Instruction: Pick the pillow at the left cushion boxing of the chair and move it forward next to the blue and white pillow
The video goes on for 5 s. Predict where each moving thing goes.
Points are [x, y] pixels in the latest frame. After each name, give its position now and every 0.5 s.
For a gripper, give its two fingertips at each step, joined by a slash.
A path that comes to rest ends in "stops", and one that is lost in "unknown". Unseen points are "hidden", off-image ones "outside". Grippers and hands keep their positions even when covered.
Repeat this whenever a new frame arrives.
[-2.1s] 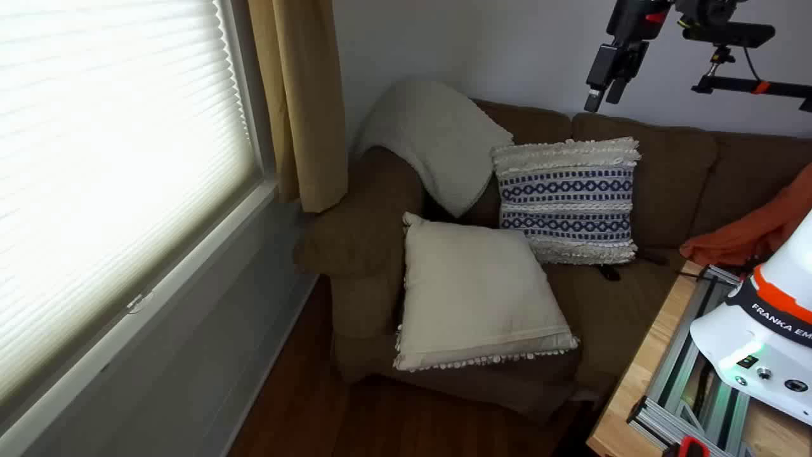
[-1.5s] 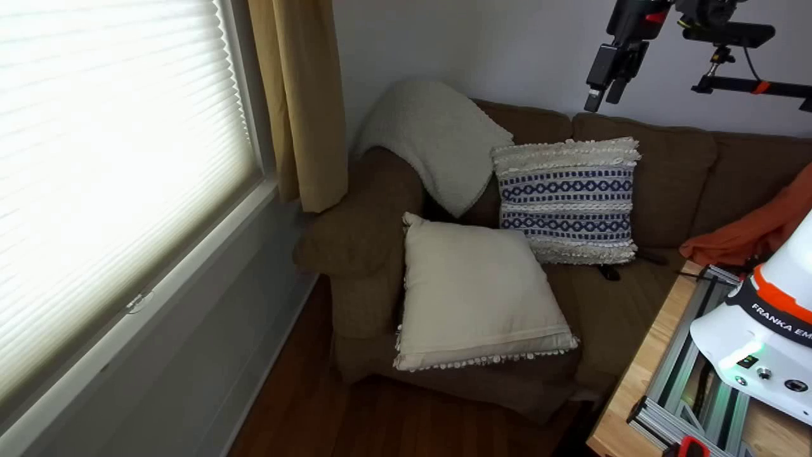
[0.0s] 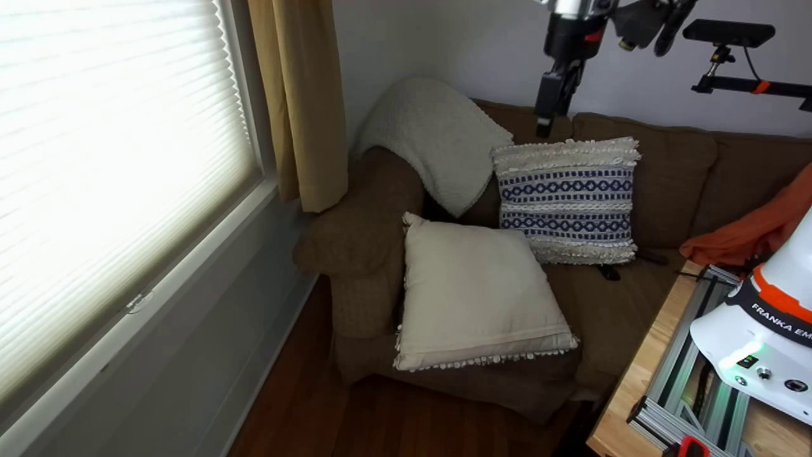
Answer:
gripper: [559, 114]/[543, 135] [524, 163]/[496, 192] [505, 184]/[475, 214] [502, 184]/[472, 214] [481, 239]/[454, 273] [461, 275]/[432, 303] [436, 288]/[407, 312] [433, 289]/[405, 313] [429, 314]/[405, 340] [428, 333]/[405, 358] [417, 332]/[396, 360]

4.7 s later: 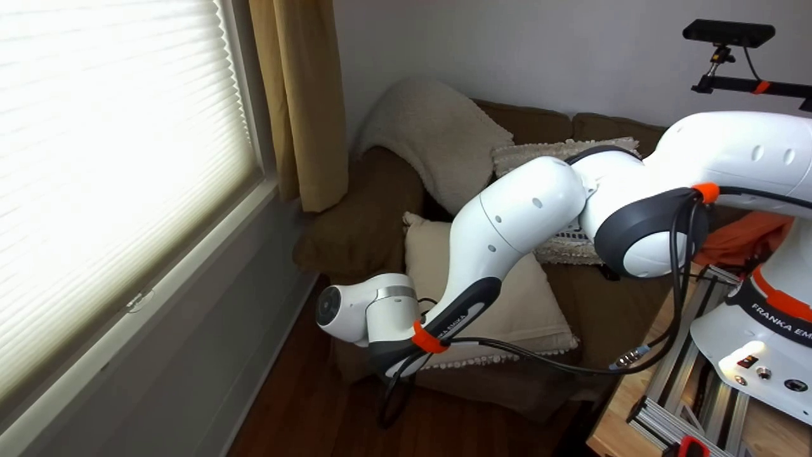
cream pillow with pom-pom trim: [475, 296] [475, 296] [475, 296] [476, 293] [477, 285] [480, 274] [483, 260] [491, 247] [502, 235] [511, 230] [513, 227]
gripper: [425, 334]/[403, 361] [416, 332]/[397, 361] [422, 330]/[409, 358] [419, 335]/[414, 346] [412, 318]/[410, 321] [417, 283]/[416, 286] [421, 259]/[420, 262] [440, 224]/[438, 226] [480, 180]/[476, 181] [524, 161]/[520, 161] [519, 159]/[516, 159]

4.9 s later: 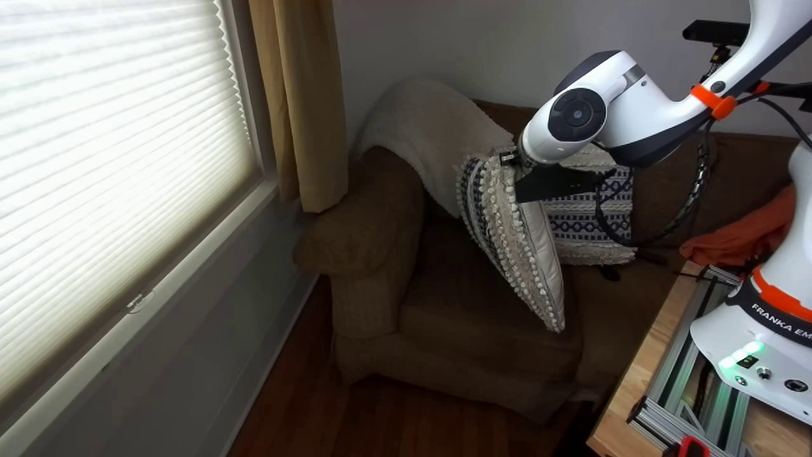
cream pillow with pom-pom trim: [514, 230] [511, 210] [508, 191] [512, 176] [532, 182] [518, 182] [479, 171] [458, 175] [459, 181] stops
gripper: [521, 161]/[518, 161] [520, 120]/[516, 120] [537, 86]/[533, 85] [557, 78]/[553, 77] [561, 91]/[558, 89] [544, 95]/[540, 94] [506, 78]/[503, 77] [488, 98]/[486, 96] [489, 85]/[474, 73] [496, 124]/[471, 109] [497, 129]/[471, 116]

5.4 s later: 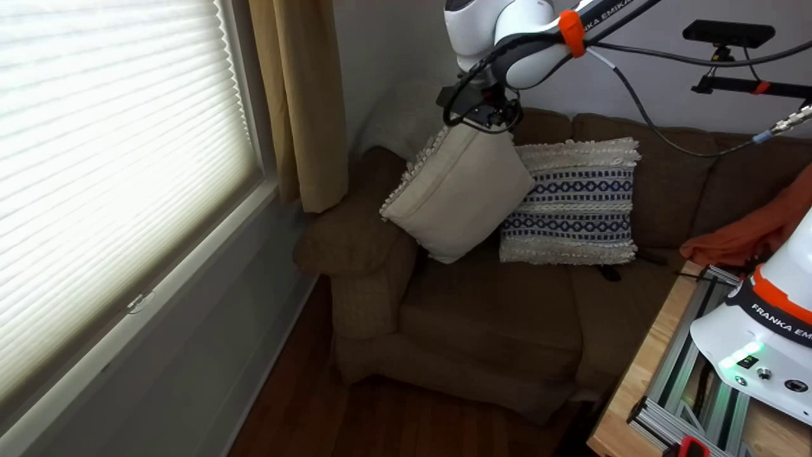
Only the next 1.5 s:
gripper: [510, 127]/[482, 115] [548, 136]/[522, 122] [596, 133]/[576, 118] [648, 135]/[625, 122]

